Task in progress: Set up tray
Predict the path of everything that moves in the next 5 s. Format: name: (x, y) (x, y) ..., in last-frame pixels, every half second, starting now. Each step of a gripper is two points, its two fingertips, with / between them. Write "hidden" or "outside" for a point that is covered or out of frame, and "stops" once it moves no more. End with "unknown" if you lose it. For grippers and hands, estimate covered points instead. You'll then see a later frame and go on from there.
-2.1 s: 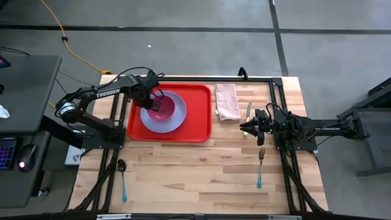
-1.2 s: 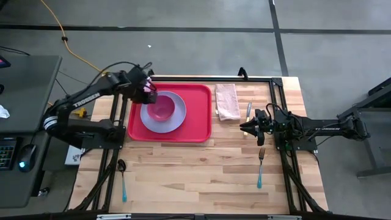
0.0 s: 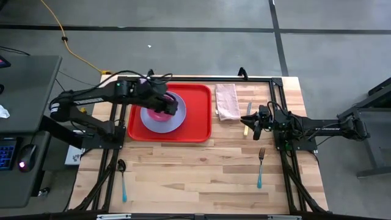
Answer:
robot's left gripper: (173, 107)/(176, 108) (186, 105)/(190, 105) (194, 104)/(197, 105) (188, 107)/(191, 109) (190, 104)/(194, 105) (169, 98)/(172, 99) (148, 92)/(152, 94) (138, 96)/(141, 97) (133, 101)/(136, 102) stops
robot's right gripper: (240, 120)/(240, 118) (240, 122)/(240, 120) (240, 118)/(241, 116) (239, 111)/(240, 109) (228, 114)/(229, 112) (219, 107)/(221, 105) (218, 107)/(219, 105) (215, 107)/(218, 104) (216, 102)/(220, 99) (225, 101)/(230, 98) (224, 103)/(229, 99)

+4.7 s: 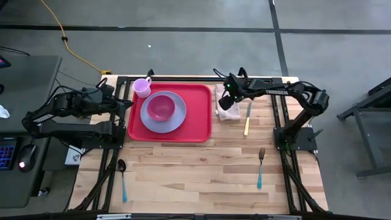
robot's left gripper: (131, 101)/(134, 103) (132, 101)/(135, 102) (131, 100)/(134, 101) (131, 100)/(134, 101) (131, 100)/(134, 101) (131, 100)/(134, 101) (131, 100)/(134, 101) (131, 100)/(134, 101) (131, 100)/(134, 101) (131, 97)/(134, 99) (125, 88)/(127, 90)
robot's right gripper: (225, 101)/(230, 98) (224, 105)/(229, 102) (224, 111)/(229, 107) (225, 110)/(227, 109) (224, 109)/(227, 106) (231, 104)/(236, 100) (231, 104)/(236, 101) (229, 106)/(234, 103) (223, 106)/(228, 103) (226, 106)/(228, 104) (228, 105)/(228, 105)

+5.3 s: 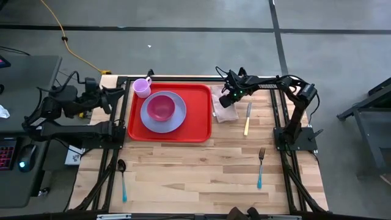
pale pink folded napkin: (224, 104) (221, 106) (221, 106) (222, 103) (223, 96) (218, 90) (207, 99) (198, 109) (198, 121) (198, 122) (199, 117)
robot's left gripper: (124, 89)/(126, 91) (138, 97)/(139, 100) (143, 103)/(144, 105) (145, 106)/(146, 108) (145, 110)/(147, 112) (144, 113)/(146, 115) (142, 117)/(144, 119) stops
robot's right gripper: (227, 105)/(227, 105) (225, 104)/(225, 104) (224, 105)/(224, 105) (223, 99)/(223, 99) (223, 90)/(223, 90) (217, 86)/(217, 86) (209, 92)/(209, 92) (198, 105)/(198, 105) (195, 117)/(195, 117) (199, 115)/(199, 115) (201, 111)/(201, 111)

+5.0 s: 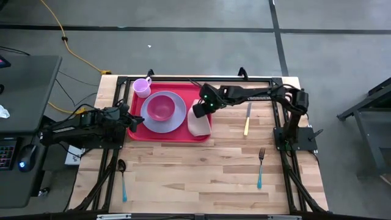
pale pink folded napkin: (199, 117) (201, 114) (203, 111) (203, 108) (203, 107) (204, 108) (201, 111) (198, 114) stops
robot's right gripper: (201, 111)/(201, 111) (203, 109)/(203, 109) (206, 105)/(206, 105) (206, 103)/(206, 103) (204, 102)/(204, 102) (208, 103)/(208, 103) (207, 108)/(207, 108) (203, 111)/(203, 111) stops

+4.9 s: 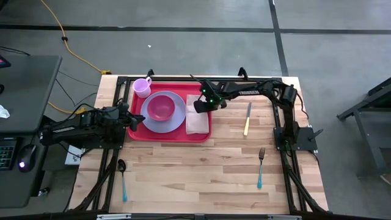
robot's right gripper: (201, 112)/(203, 112) (201, 113)/(203, 112) (200, 111)/(202, 111) (199, 112)/(201, 112) (200, 113)/(201, 113) (199, 115)/(200, 114) (199, 112)/(200, 112) (199, 114)/(199, 113) (199, 114)/(199, 113) (197, 111)/(198, 111) (202, 103)/(203, 102)

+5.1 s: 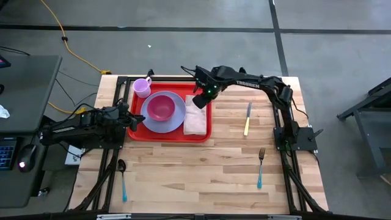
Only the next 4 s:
robot's left gripper: (143, 116)/(145, 118) (144, 113)/(146, 115) (145, 108)/(147, 111) (146, 112)/(148, 115) (147, 113)/(148, 116) stops
robot's right gripper: (204, 102)/(205, 101) (210, 103)/(211, 103) (218, 93)/(218, 92) (236, 89)/(237, 88) (249, 104)/(250, 104) (257, 114)/(258, 113) (258, 122)/(259, 121) (260, 133)/(261, 133) (263, 140)/(264, 140)

